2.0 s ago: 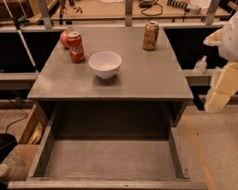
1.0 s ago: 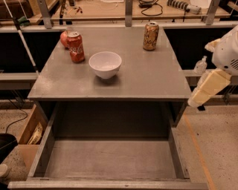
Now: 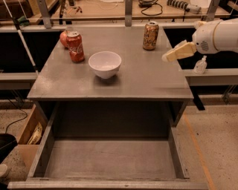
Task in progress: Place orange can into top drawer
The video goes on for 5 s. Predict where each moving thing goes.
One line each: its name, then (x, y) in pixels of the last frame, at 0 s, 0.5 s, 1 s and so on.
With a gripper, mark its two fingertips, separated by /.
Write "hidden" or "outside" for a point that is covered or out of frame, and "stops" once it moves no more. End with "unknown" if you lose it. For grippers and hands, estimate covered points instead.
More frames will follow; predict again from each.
orange can: (151, 36) (151, 36) (151, 36) (151, 36) (151, 36) (151, 36) (151, 36) (150, 36) (149, 36) (149, 35) (156, 27)
robot gripper with yellow fingers: (164, 59)/(168, 53) (160, 52)/(165, 46) (155, 45)/(161, 39) (149, 38)/(156, 33) (145, 35)/(152, 29) (141, 35)/(149, 28) (138, 33)/(148, 27) (141, 30)/(147, 26) (141, 29)/(147, 25) (141, 28)/(147, 24) (147, 19)/(152, 15)

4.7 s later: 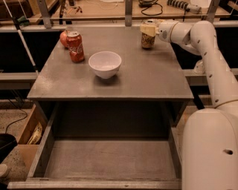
orange can: (149, 34) (159, 23) (171, 18) (183, 17) (196, 16) (198, 50) (206, 82) (195, 91) (175, 109) (153, 124) (138, 129)
robot gripper with yellow fingers: (141, 27)/(147, 23) (150, 15)/(155, 10) (161, 9)/(167, 5) (173, 5)/(181, 2) (185, 2)/(194, 0) (186, 40)/(197, 31) (193, 75)/(207, 62) (183, 84)/(196, 70) (163, 104)/(174, 90) (142, 120)/(153, 105) (128, 126)/(137, 111)

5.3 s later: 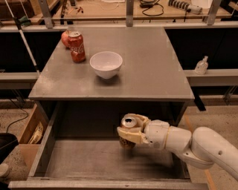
orange can: (128, 132) (127, 130) (128, 128) (129, 126) (129, 122) (121, 126) (114, 131) (111, 134) (109, 136) (107, 138) (106, 140)
robot gripper with yellow fingers: (118, 130)/(126, 116) (118, 129)/(124, 114) (119, 129)/(124, 113) (119, 129)/(124, 112) (117, 128)/(121, 109) (108, 131)/(112, 112) (101, 137)/(104, 117) (98, 140)/(101, 120) (96, 141)/(99, 122) (94, 142)/(98, 123) (93, 143)/(97, 125)

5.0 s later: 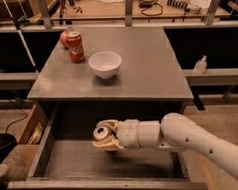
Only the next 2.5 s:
orange can: (106, 140) (102, 141) (100, 142) (99, 142) (99, 142) (101, 148)
robot gripper with yellow fingers: (93, 143)/(97, 125) (89, 144)/(94, 127) (87, 144)/(93, 127) (86, 144)/(92, 127) (86, 144)/(92, 127) (85, 159)/(99, 119)

